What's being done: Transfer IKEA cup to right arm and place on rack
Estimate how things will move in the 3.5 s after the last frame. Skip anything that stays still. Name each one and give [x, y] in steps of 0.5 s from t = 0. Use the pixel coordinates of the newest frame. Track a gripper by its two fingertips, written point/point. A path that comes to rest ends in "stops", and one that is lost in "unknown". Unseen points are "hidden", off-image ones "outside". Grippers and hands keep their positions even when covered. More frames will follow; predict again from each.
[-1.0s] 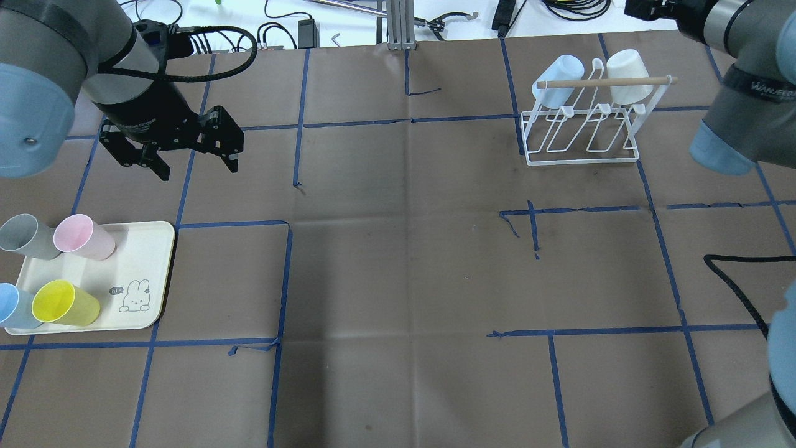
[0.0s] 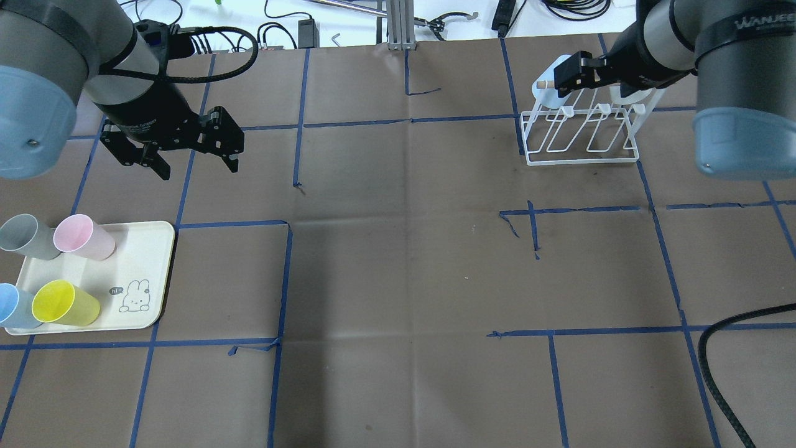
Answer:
robot's right gripper: [561, 93]/[618, 93] [557, 148]/[622, 153] [553, 164]/[623, 168] [550, 172]/[620, 176] stops

